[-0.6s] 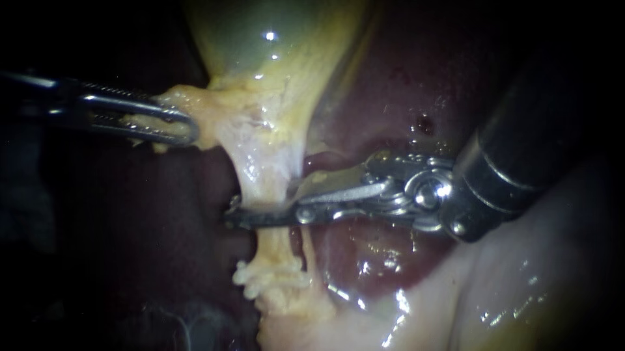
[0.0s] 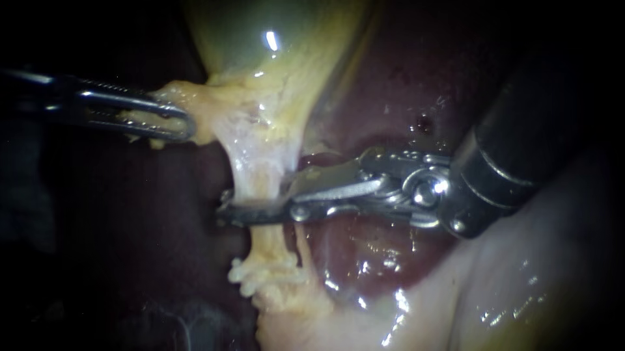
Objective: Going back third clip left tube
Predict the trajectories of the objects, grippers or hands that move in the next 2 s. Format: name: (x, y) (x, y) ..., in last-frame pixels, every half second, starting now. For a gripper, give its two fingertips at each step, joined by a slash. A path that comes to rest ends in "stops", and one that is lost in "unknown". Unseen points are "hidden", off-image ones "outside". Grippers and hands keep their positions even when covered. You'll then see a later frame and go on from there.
white surgical clip: (253, 205) (243, 188) (245, 182) stops
right gripper: (224, 200)/(219, 216) (222, 190)/(219, 250) (263, 183)/(261, 244) (332, 176)/(335, 241) (378, 158)/(383, 227)

